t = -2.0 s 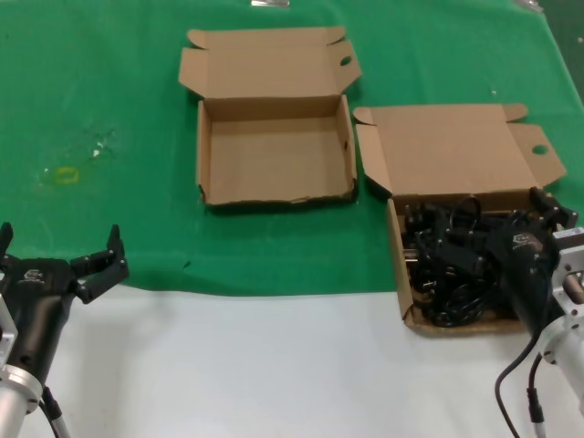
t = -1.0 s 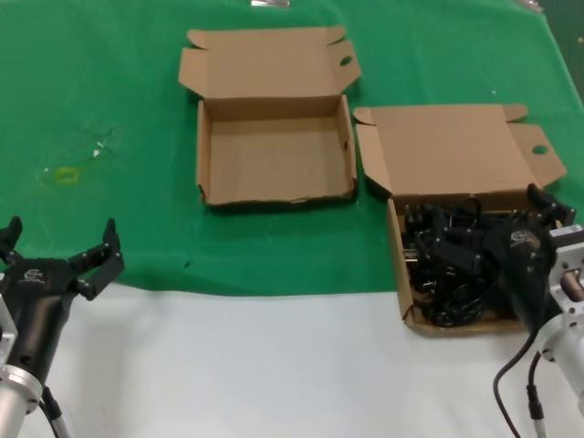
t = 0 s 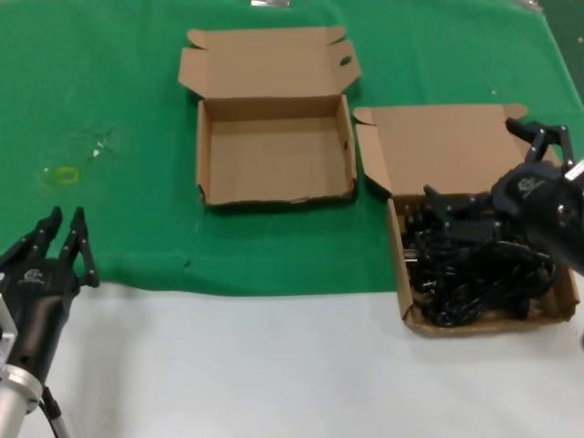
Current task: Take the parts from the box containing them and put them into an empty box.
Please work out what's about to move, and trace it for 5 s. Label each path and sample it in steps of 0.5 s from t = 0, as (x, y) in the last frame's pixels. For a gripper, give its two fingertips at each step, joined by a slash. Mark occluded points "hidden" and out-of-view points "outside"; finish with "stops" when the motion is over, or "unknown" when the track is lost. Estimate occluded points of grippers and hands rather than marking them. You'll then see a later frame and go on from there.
bundled black power cord: (474, 241) (474, 241) (474, 241) (474, 241) (474, 241) (474, 241) (474, 241) (475, 238) (479, 228) (481, 207) (416, 177)
robot's right gripper: (430, 192)/(507, 127) (449, 260)/(486, 170) (512, 294)/(503, 198) (502, 287)/(479, 199) (492, 281)/(468, 202) (488, 280)/(469, 218) (478, 262)/(469, 235) (477, 246)/(473, 232) (485, 232)/(481, 220) (486, 212)/(483, 199) (415, 174)/(413, 161)

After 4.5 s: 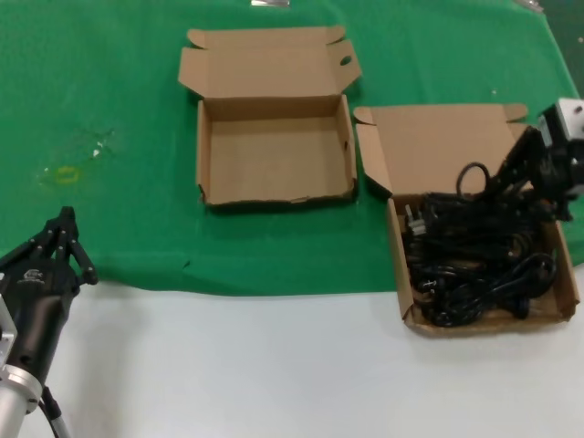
bundled black power cord: (481, 207) (416, 177) (351, 148) (304, 140) (286, 134) (287, 138) (286, 154) (286, 171) (286, 163) (284, 158) (284, 157)
robot's left gripper: (59, 216)/(66, 216) (59, 216)/(66, 216) (59, 216)/(66, 216) (59, 216)/(66, 216) (59, 216)/(66, 216) (59, 216)/(66, 216) (59, 216)/(66, 216) (59, 216)/(66, 216) (57, 217)/(68, 216) (48, 218)/(77, 217) (29, 222)/(92, 221)
robot's right gripper: (486, 212)/(483, 199) (415, 174)/(413, 161) (344, 153)/(343, 142) (292, 149)/(290, 137) (276, 139)/(276, 128) (274, 143)/(274, 131) (272, 137)/(272, 126) (274, 140)/(273, 118) (275, 151)/(273, 107) (243, 203)/(253, 134) (224, 232)/(260, 159)

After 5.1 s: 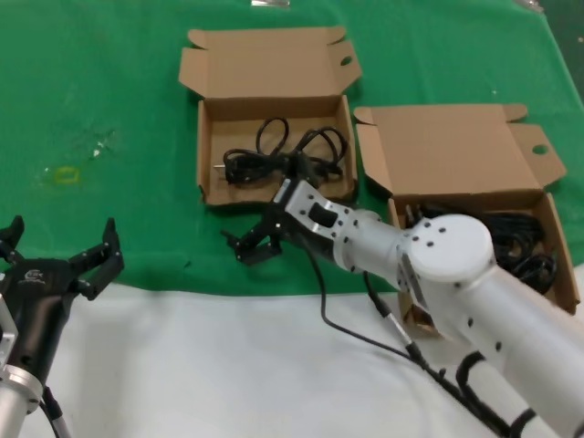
robot's left gripper: (24, 224)/(96, 222) (8, 230)/(107, 228) (4, 232)/(110, 229) stops
robot's right gripper: (225, 233)/(266, 163) (260, 228)/(322, 173) (338, 218)/(414, 184) (429, 213)/(518, 194) (434, 213)/(523, 194) stops

